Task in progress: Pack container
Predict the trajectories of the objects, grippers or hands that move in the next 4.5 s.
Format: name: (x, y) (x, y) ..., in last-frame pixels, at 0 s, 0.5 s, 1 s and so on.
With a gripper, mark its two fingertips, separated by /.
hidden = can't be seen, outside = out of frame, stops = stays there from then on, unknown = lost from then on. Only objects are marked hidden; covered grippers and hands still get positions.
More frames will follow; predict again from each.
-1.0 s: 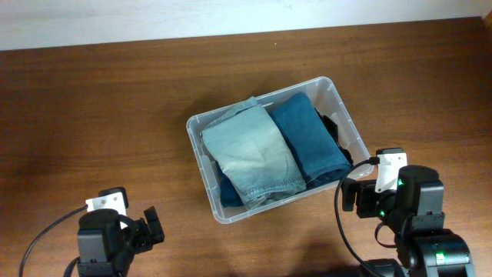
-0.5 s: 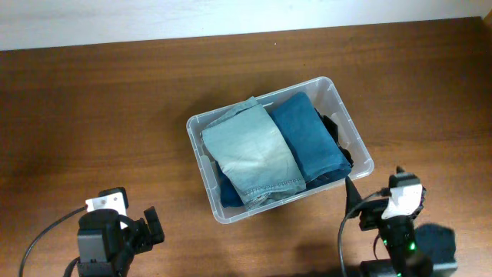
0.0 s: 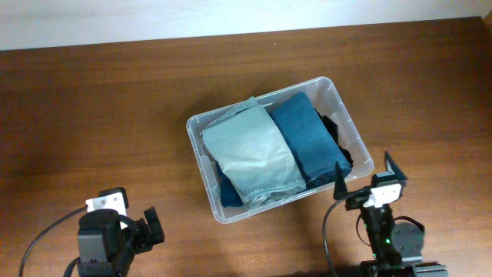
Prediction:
robot's left gripper: (110, 222)/(153, 210) (110, 222)/(153, 210) (110, 222)/(153, 210) (110, 227)/(153, 215) (90, 193)/(137, 182) (94, 176)/(143, 169) (113, 183)/(156, 180) stops

